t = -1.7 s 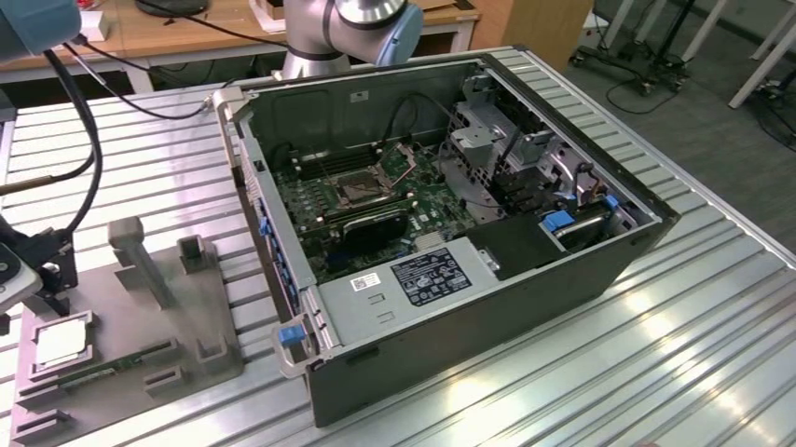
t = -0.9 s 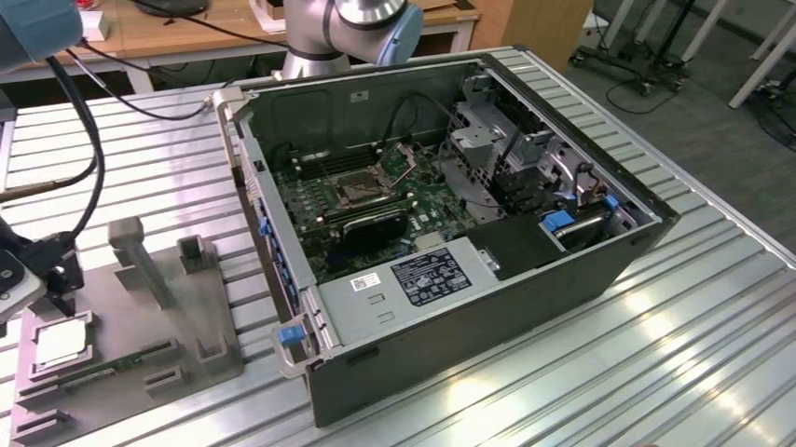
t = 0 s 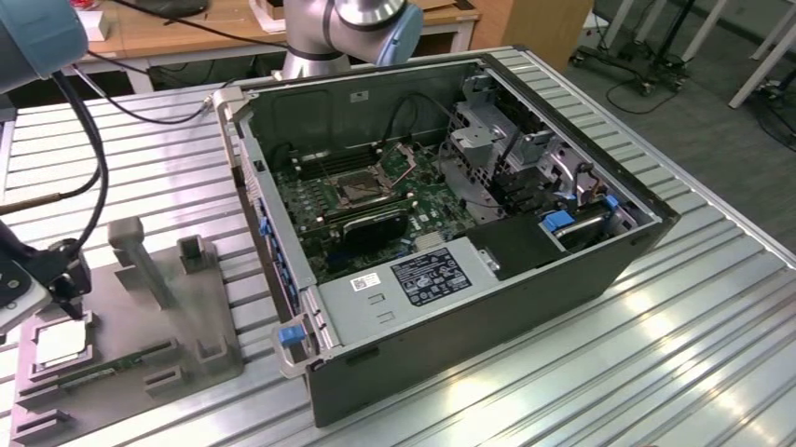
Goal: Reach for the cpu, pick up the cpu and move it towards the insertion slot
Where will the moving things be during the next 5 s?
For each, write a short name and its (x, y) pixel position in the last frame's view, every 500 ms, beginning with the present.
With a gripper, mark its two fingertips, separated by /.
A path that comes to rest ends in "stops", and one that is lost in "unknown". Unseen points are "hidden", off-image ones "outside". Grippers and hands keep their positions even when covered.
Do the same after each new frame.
gripper: (184, 325)/(129, 336) (186, 329)/(131, 340) (192, 331)/(127, 343) (193, 335)/(129, 347) (195, 338)/(131, 351) (195, 340)/(132, 352) (195, 340)/(133, 351) (192, 342)/(137, 352) stops

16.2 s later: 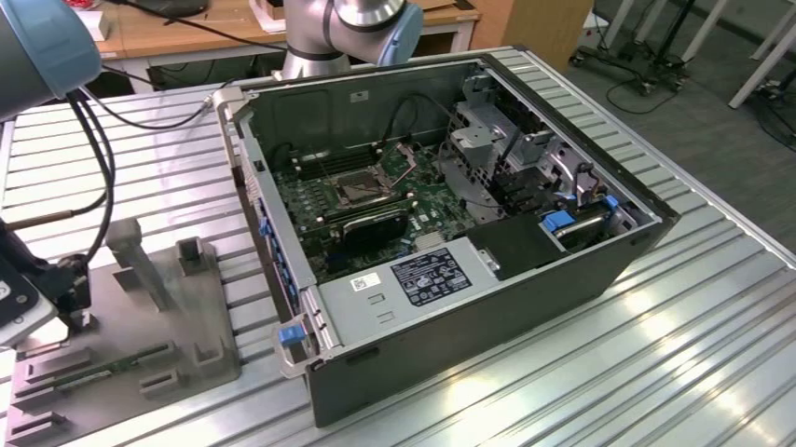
silver square CPU: (44, 329) (42, 328) (41, 327) (40, 326) (38, 324) (36, 322) (34, 321) (32, 319) (31, 317) stops

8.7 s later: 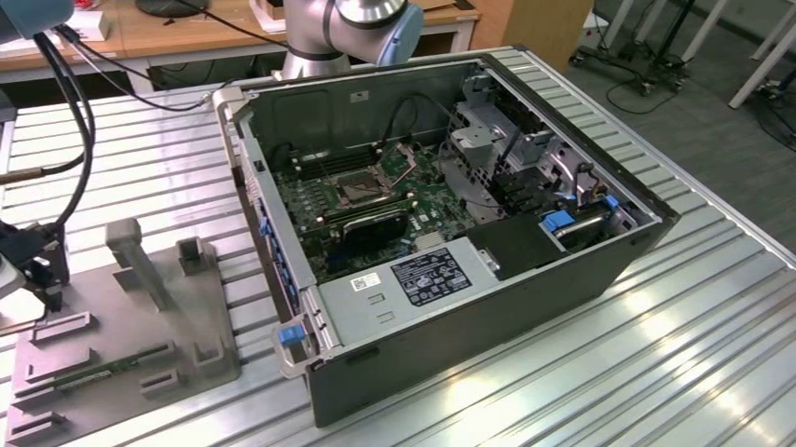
silver square CPU: (19, 304) (18, 304) (18, 303) (17, 303) (17, 303) (16, 301) (14, 299) (11, 297) (8, 293) (5, 290) (2, 286)
gripper: (171, 316)/(127, 322) (171, 316)/(126, 322) (171, 316)/(126, 322) (170, 316)/(126, 321) (170, 315)/(126, 321) (170, 314)/(125, 320) (169, 313)/(124, 318) (168, 311)/(122, 316) (166, 308)/(121, 314) (165, 305)/(119, 311) (163, 302)/(117, 308)

